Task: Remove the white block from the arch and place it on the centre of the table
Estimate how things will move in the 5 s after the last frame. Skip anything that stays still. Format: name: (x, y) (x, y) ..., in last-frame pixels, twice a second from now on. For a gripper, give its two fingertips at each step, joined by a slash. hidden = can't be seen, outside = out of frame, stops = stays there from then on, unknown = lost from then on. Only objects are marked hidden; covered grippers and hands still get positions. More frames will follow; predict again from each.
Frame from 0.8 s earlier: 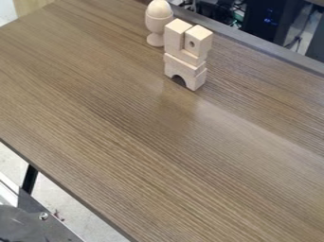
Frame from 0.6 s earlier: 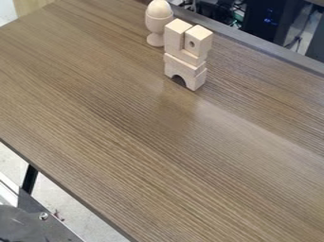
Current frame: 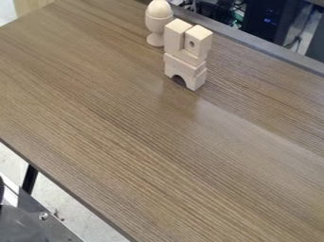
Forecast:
pale wooden cube: (178, 34) (178, 34) (178, 34) (178, 34) (178, 34) (178, 34) (175, 31) (167, 23) (160, 14) (146, 11) (108, 28)
black robot gripper: outside outside (151, 17)/(177, 0) (156, 19)/(181, 0) (164, 31)/(189, 10) (169, 40)/(193, 19) (167, 39)/(190, 19) (159, 30)/(181, 13) (152, 21)/(171, 6) (136, 16)/(157, 3) (97, 34)/(123, 25)

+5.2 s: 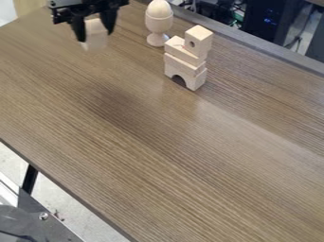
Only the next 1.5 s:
pale wooden cube: (94, 35) (75, 60) (80, 71) (83, 80)
black robot gripper: (82, 41)/(110, 34) (66, 66)/(90, 58) (75, 78)/(94, 65) (71, 86)/(98, 68)

